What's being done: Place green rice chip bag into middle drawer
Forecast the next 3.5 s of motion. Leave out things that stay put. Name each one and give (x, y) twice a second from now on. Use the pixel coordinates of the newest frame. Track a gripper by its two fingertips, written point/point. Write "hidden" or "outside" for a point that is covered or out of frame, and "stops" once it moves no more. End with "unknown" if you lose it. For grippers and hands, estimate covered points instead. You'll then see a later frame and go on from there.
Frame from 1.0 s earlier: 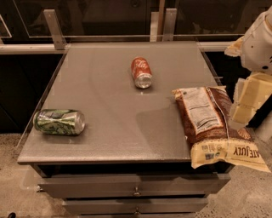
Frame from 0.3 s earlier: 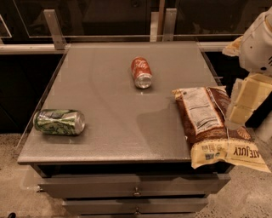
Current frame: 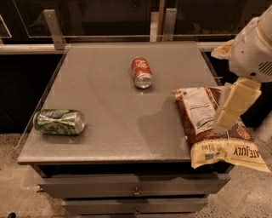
robot gripper: (218, 130)/(212, 54) (181, 139)/(179, 67) (147, 144)/(148, 74) (114, 147)/(119, 79) (81, 150)/(90, 84) (62, 160)/(76, 95) (60, 155)/(71, 105) (61, 148)/(69, 112)

